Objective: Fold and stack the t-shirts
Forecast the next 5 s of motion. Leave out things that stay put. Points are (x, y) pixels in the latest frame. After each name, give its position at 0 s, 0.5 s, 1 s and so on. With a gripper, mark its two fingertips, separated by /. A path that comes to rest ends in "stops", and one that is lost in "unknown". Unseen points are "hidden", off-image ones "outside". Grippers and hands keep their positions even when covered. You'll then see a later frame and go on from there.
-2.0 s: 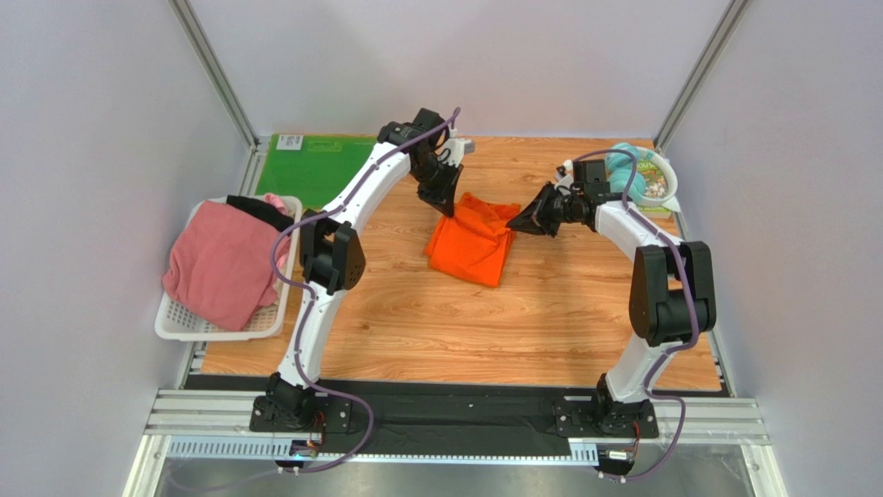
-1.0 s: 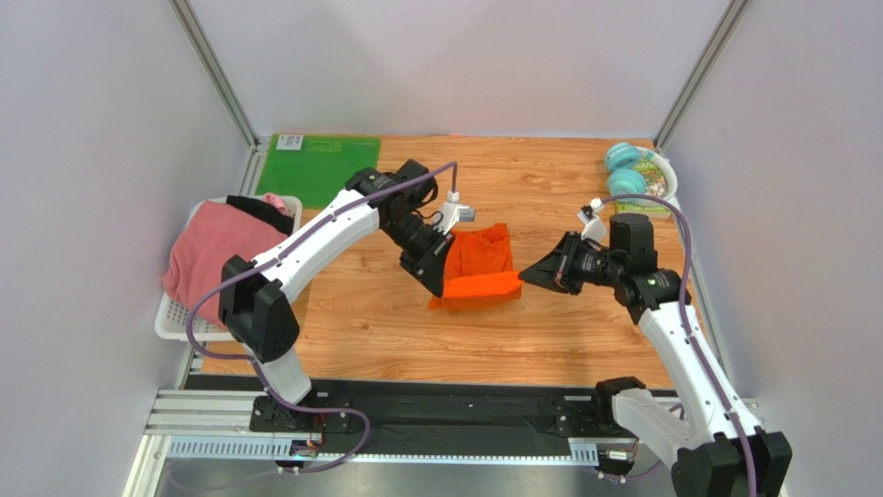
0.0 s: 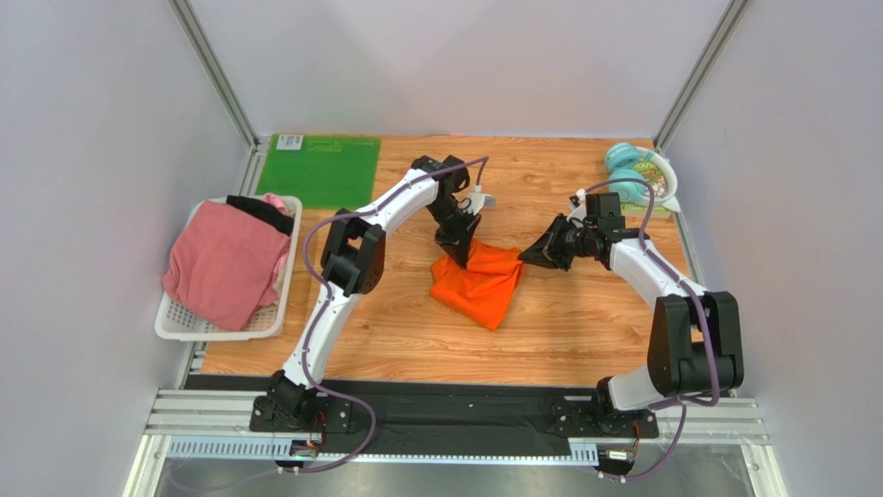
robot's left gripper: (466, 267)/(466, 267) (461, 246)/(462, 246) (445, 230)/(455, 234) (467, 292)/(473, 296) (453, 309)/(457, 312) (449, 266)/(452, 271) (454, 299)/(457, 304) (435, 298)/(436, 302) (433, 293)/(433, 295) stops
robot's right gripper: (521, 258)/(521, 258) (523, 262)/(536, 274) (515, 232)/(530, 242) (465, 231)/(472, 240) (481, 212)/(489, 219) (457, 213)/(465, 221) (441, 246)/(449, 255) (441, 243)/(448, 252) (448, 242)/(457, 254) (470, 239)/(480, 251) (472, 263)/(481, 275)

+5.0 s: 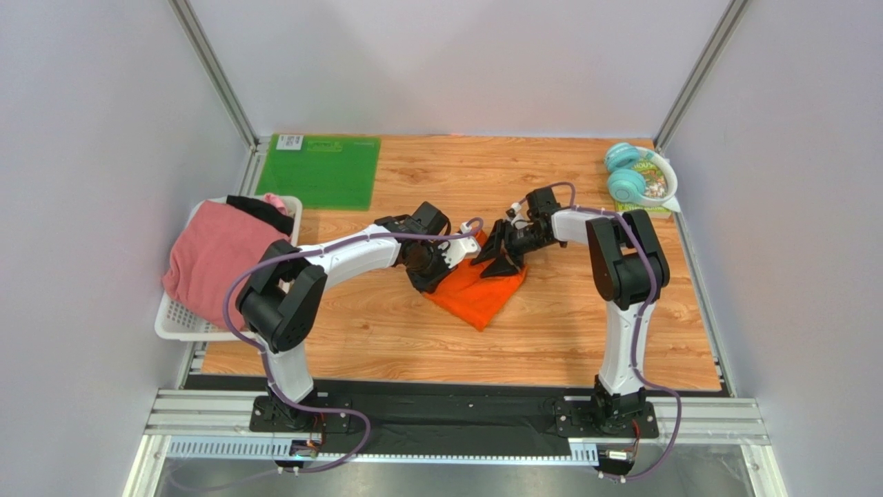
orange t-shirt: (475, 279) (485, 275) (494, 273) stops
robot's left gripper: (432, 291)/(433, 292) (432, 289)/(433, 290) (462, 295)/(462, 296) (453, 290)/(453, 290) (442, 275)/(442, 275) stops
robot's right gripper: (473, 263)/(482, 274) (477, 243)/(487, 253) (466, 228)/(474, 238) (473, 231)/(481, 241) (509, 218)/(524, 231) (528, 254)/(542, 262) (529, 255)/(543, 261) (530, 253)/(546, 260) (535, 253)/(549, 259) (527, 254)/(539, 260) (529, 267)/(540, 272)

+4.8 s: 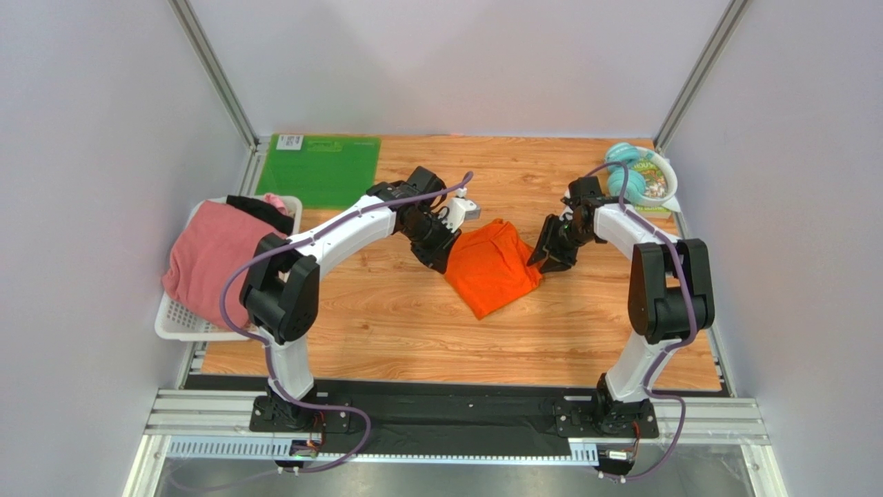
orange t-shirt: (493, 268) (491, 268) (480, 269) (449, 297) (452, 301) (455, 285) (472, 250) stops
robot's left gripper: (445, 272)/(445, 272) (444, 270)/(444, 270) (406, 224)/(406, 224) (369, 192)/(369, 192) (383, 209)/(383, 209) (399, 231)/(399, 231) (402, 234)/(402, 234) (407, 265)/(407, 265) (408, 262)/(408, 262) (408, 272)/(408, 272) (403, 260)/(403, 260)
robot's right gripper: (529, 264)/(540, 270) (531, 268)/(533, 269) (488, 239)/(488, 239) (444, 347)/(451, 346) (489, 251)/(495, 253) (491, 236)/(494, 238) (505, 192)/(512, 199) (469, 242)/(483, 246) (482, 274)/(497, 278) (486, 267)/(494, 269) (488, 270)/(488, 270)

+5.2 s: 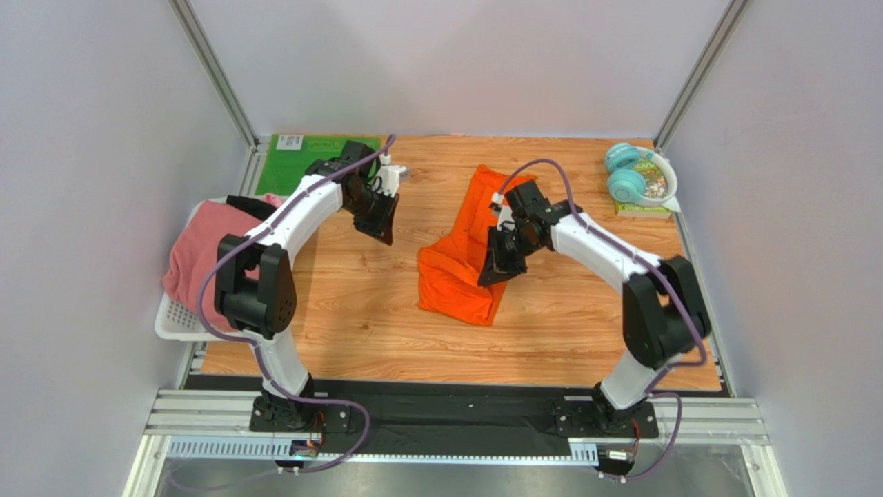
orange t-shirt: (473, 250) (476, 263) (477, 271) (477, 271) (477, 271) (477, 271) (477, 271) (477, 271) (477, 271) (479, 273) (478, 279)
robot's left gripper: (392, 243)/(392, 243) (388, 235)/(388, 235) (409, 257)/(409, 257) (406, 252)/(406, 252) stops
robot's right gripper: (481, 284)/(481, 284) (485, 412)/(499, 406) (496, 294)/(515, 294) (481, 293)/(493, 294) (476, 292)/(485, 293) (479, 293)/(488, 293) (484, 293)/(494, 294) (484, 296)/(490, 297) (479, 299)/(479, 299) (439, 370)/(439, 370) (429, 410)/(441, 400)

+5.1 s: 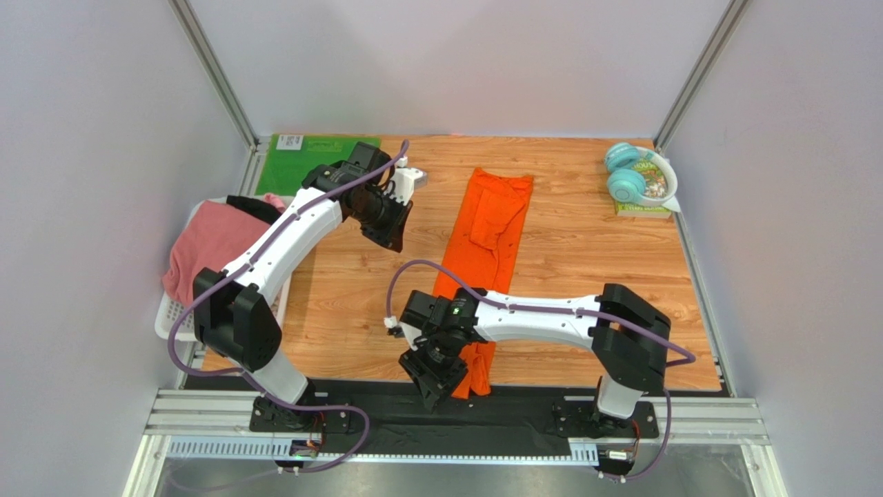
orange t-shirt: (477, 280) (476, 282) (476, 282) (475, 279) (477, 245) (480, 243) stops
robot's left gripper: (401, 249)/(401, 249) (401, 249)/(401, 249) (426, 304)/(426, 304) (453, 324)/(453, 324) (466, 311)/(466, 311) (429, 321)/(429, 321) (433, 342)/(434, 343) (445, 334)/(447, 340) (442, 324)/(450, 344) (444, 329)/(452, 351) (453, 317)/(453, 317)
robot's right gripper: (429, 411)/(442, 400) (463, 347)/(474, 340) (496, 286)/(501, 287) (478, 244)/(480, 246) (475, 199)/(477, 201) (477, 194)/(491, 200) (478, 287)/(490, 291) (467, 274)/(476, 278) stops

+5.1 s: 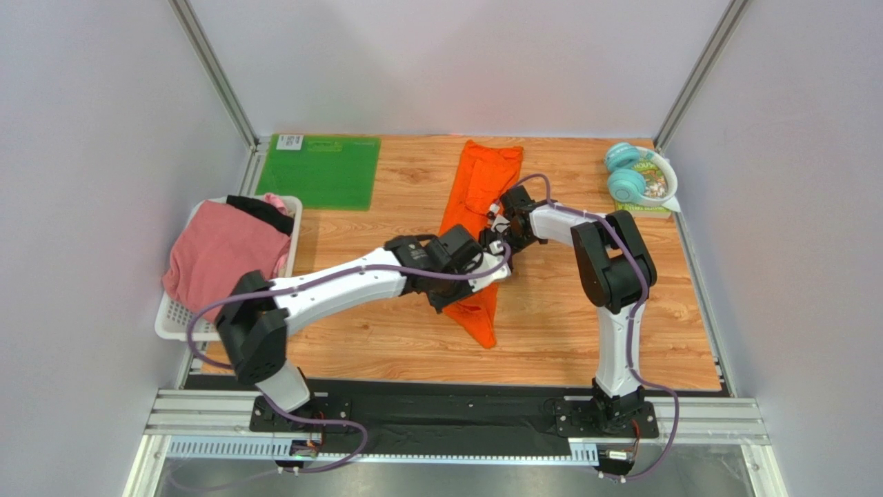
orange t-shirt: (477, 236) (470, 253) (466, 258) (468, 258) (468, 258) (468, 258) (468, 258) (468, 258) (469, 259) (469, 260) (468, 266)
robot's left gripper: (449, 302)/(449, 302) (415, 323)/(416, 325) (415, 350)/(415, 356) (446, 330)/(448, 334) (455, 341)/(458, 348) (437, 318)/(450, 350) (445, 338)/(455, 369) (442, 347)/(449, 371) (448, 357)/(448, 357) (442, 351)/(442, 351) (433, 337)/(433, 337)
robot's right gripper: (468, 280)/(474, 283) (470, 282)/(475, 285) (471, 282)/(477, 286) (480, 271)/(496, 276) (493, 297)/(506, 301) (492, 301)/(505, 305) (495, 300)/(507, 304) (498, 298)/(510, 302) (500, 299)/(511, 303) (501, 298)/(511, 302) (485, 305)/(499, 309)

